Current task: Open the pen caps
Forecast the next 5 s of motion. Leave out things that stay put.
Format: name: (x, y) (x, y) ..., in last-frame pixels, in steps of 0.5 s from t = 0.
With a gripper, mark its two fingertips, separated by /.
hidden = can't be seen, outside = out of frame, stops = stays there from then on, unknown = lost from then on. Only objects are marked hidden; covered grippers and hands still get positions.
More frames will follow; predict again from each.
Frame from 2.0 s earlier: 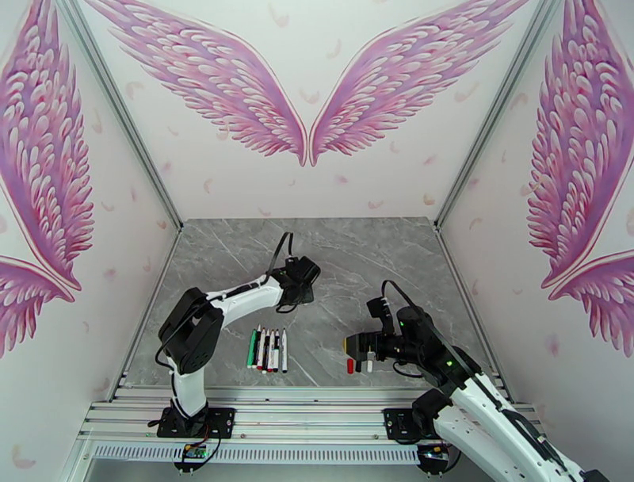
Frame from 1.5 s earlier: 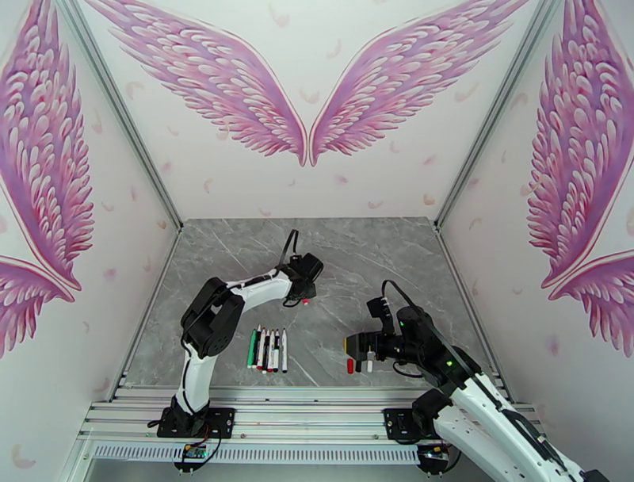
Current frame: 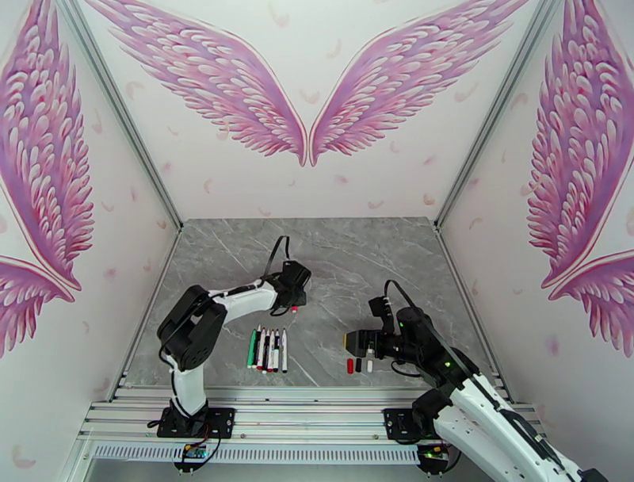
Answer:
pink highlighter pen: (295, 298) (312, 316) (327, 331) (335, 340) (339, 344) (341, 345) (342, 345) (341, 345) (341, 343) stops
left gripper: (291, 301)/(299, 301) (307, 317)/(315, 319) (322, 332)/(329, 335) (330, 341)/(337, 344) (334, 343)/(341, 347) (336, 343)/(343, 347) (338, 342)/(345, 346) (339, 340)/(348, 344) (339, 338)/(348, 342) stops
right gripper: (344, 345)/(346, 336) (344, 333)/(348, 323) (342, 326)/(347, 315) (342, 327)/(347, 316) (343, 327)/(347, 317) (343, 327)/(347, 319) (343, 327)/(347, 319) (343, 326)/(346, 319) (342, 324)/(345, 317) stops

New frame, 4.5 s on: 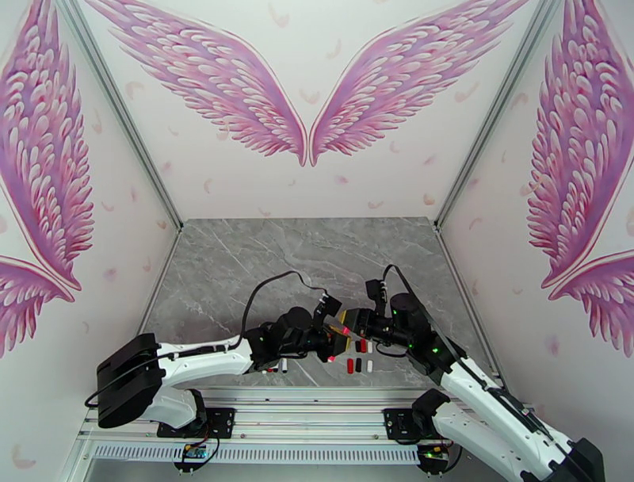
pink highlighter pen: (341, 341) (343, 340) (343, 340) (342, 339) (342, 338) (339, 338) (338, 338) (335, 340) (330, 343) (326, 346) (319, 344)
left gripper: (339, 336)/(348, 340) (340, 335)/(349, 339) (340, 335)/(349, 339) (340, 334)/(349, 338) (340, 333)/(349, 337) (338, 332)/(347, 336) (337, 331)/(346, 335) (334, 333)/(343, 338) (329, 337)/(337, 341) (324, 340)/(332, 345) (317, 338)/(325, 343)
right gripper: (342, 321)/(345, 314) (343, 320)/(346, 313) (344, 319)/(347, 312) (344, 319)/(347, 312) (343, 317)/(346, 310) (341, 317)/(344, 310) (341, 316)/(344, 309) (344, 315)/(347, 308) (350, 313)/(353, 306) (356, 311)/(359, 304) (370, 342)/(373, 336)

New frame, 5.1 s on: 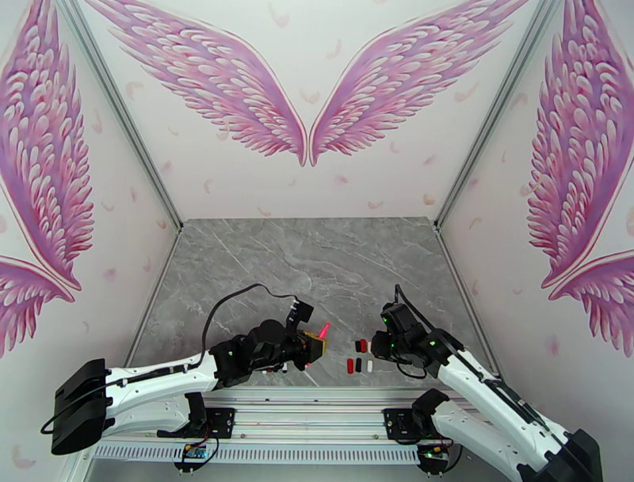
right gripper: (372, 348)/(375, 342) (372, 354)/(377, 350) (372, 359)/(378, 358) (371, 363)/(377, 363) (369, 361)/(375, 361) (371, 361)/(377, 361) (373, 364)/(379, 364) (371, 363)/(377, 363) (366, 362)/(371, 362) stops

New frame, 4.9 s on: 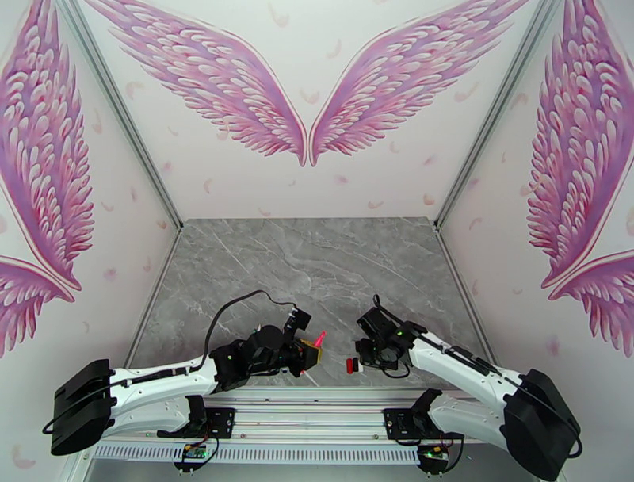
left gripper: (312, 346)/(320, 351) (312, 346)/(320, 351) (312, 346)/(320, 351) (307, 347)/(315, 350) (301, 347)/(309, 349) (294, 355)/(302, 357) (290, 358)/(298, 359) (286, 355)/(294, 356) (285, 354)/(293, 355) (284, 354)/(294, 355) (280, 350)/(298, 352)
right gripper: (365, 363)/(371, 363) (364, 363)/(371, 363) (362, 363)/(372, 363) (351, 357)/(357, 350) (340, 350)/(342, 337) (336, 357)/(338, 345) stops

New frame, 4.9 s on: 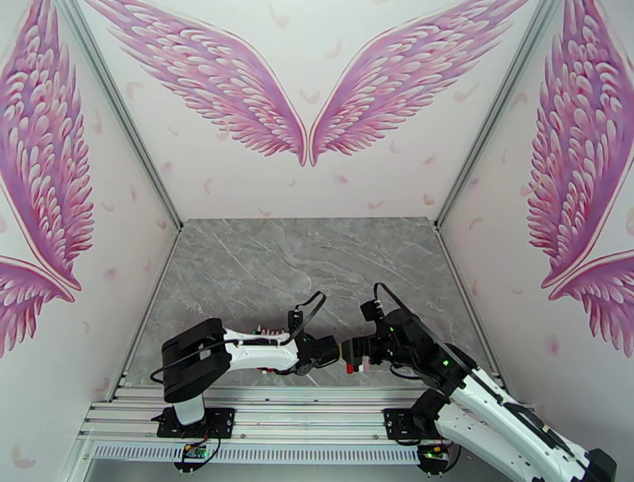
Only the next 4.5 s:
left gripper: (280, 350)/(298, 352) (280, 350)/(298, 352) (282, 348)/(302, 350) (279, 335)/(306, 337) (245, 312)/(279, 313) (217, 300)/(254, 299) (205, 295)/(242, 294) (194, 290)/(231, 290) (193, 285)/(229, 285) (194, 281)/(230, 281)
right gripper: (340, 356)/(341, 344) (340, 356)/(341, 344) (340, 356)/(341, 344) (341, 355)/(342, 343) (342, 346)/(343, 334) (346, 328)/(354, 317) (353, 305)/(373, 299) (360, 283)/(391, 280) (368, 281)/(403, 280) (374, 285)/(411, 284)

